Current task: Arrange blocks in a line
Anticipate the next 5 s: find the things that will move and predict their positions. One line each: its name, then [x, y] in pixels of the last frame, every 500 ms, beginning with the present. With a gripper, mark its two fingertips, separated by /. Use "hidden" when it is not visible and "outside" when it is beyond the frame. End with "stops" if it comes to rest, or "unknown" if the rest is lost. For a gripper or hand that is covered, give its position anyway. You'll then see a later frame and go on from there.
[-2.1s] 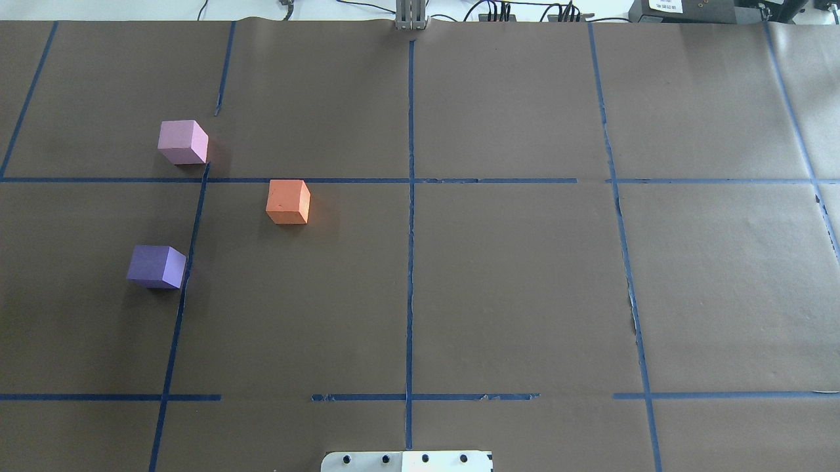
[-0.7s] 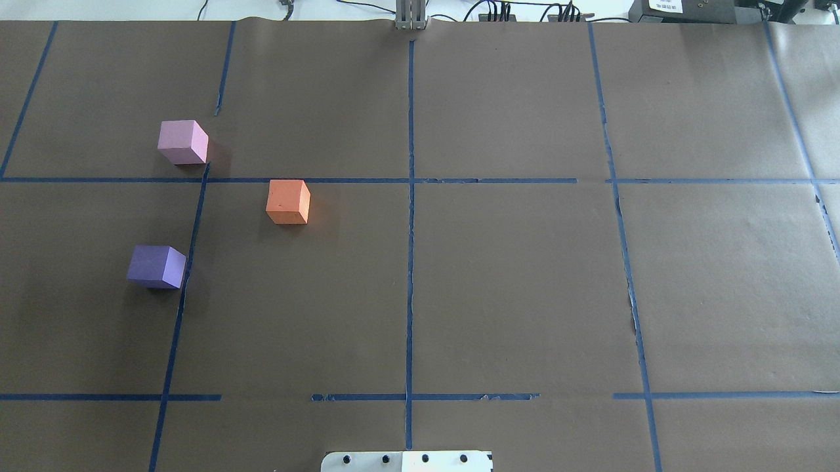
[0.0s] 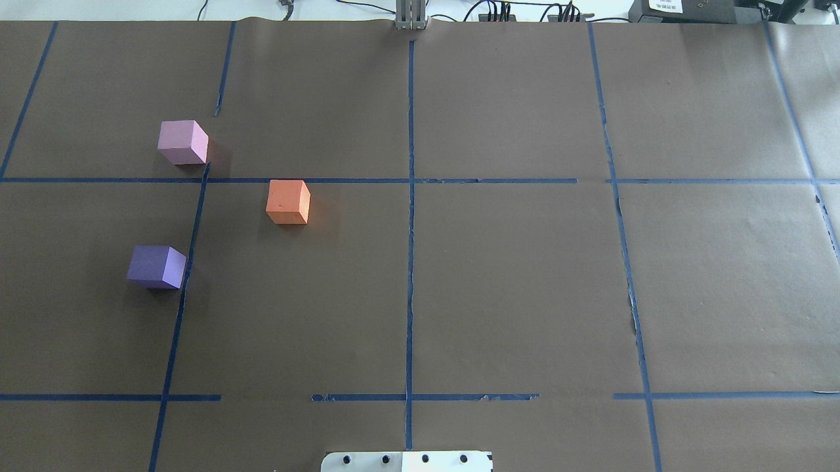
robot's left gripper: outside outside/[41, 116] [117, 128]/[164, 132] [201, 160]/[248, 161] [244, 192]/[291, 195] [255, 197]/[302, 200] [258, 197]/[305, 198] [257, 197]/[304, 197] [264, 195]/[309, 196] [268, 203]/[313, 204] [271, 205]/[307, 206]

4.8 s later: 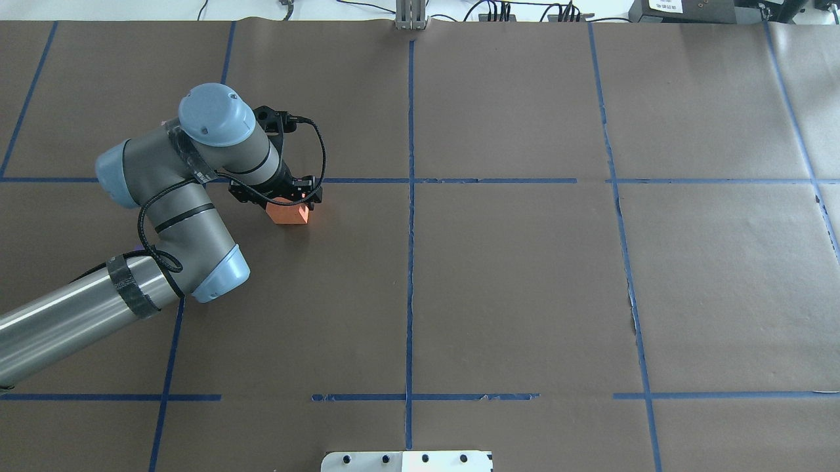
orange cube: [287, 202] [285, 190] [240, 186] [189, 182] [157, 181] [158, 186] [161, 190] [167, 191] [169, 194] stops
robot's left gripper: [268, 205]/[310, 206] [276, 198]/[304, 198] [239, 160]/[267, 160] [166, 163]/[195, 165] [144, 186]/[172, 188] [146, 191]/[173, 192] [153, 195]/[179, 196] [159, 195]/[184, 196] [160, 198]/[186, 198] stops

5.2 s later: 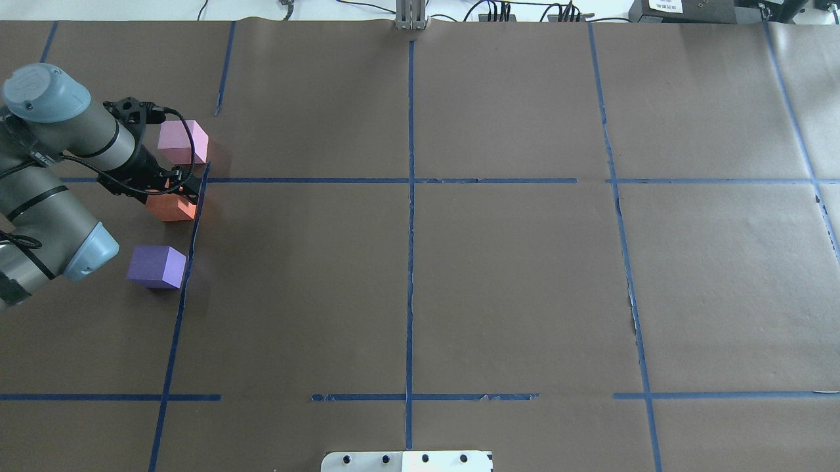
robot's left gripper: [151, 200]/[193, 201] [150, 197]/[194, 199] [136, 176]/[183, 176] [91, 144]/[143, 142] outside/[34, 118] outside outside outside outside outside outside

